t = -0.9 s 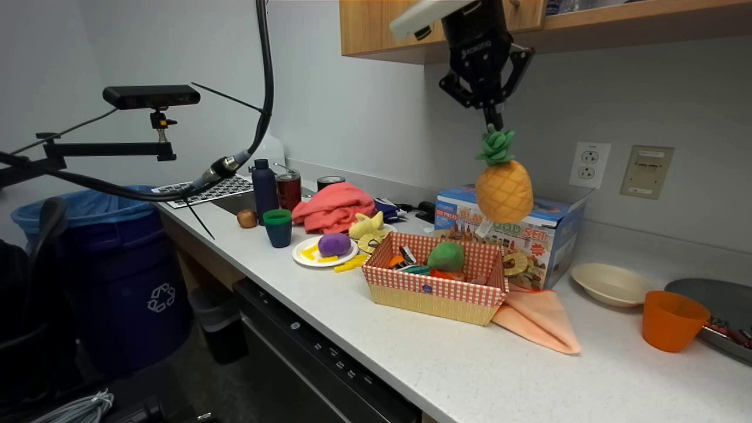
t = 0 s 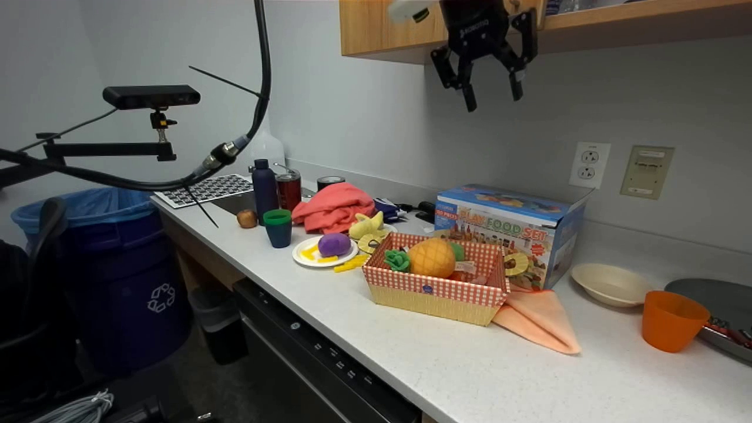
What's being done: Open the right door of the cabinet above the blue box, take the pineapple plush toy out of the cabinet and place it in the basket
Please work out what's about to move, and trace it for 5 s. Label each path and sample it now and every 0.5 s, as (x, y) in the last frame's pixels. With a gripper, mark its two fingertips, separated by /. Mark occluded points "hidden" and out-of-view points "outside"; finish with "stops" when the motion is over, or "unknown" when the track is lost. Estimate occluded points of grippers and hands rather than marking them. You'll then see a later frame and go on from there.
black robot gripper: (472, 109)/(517, 99) (478, 47)/(552, 16) outside outside outside outside outside outside outside outside outside

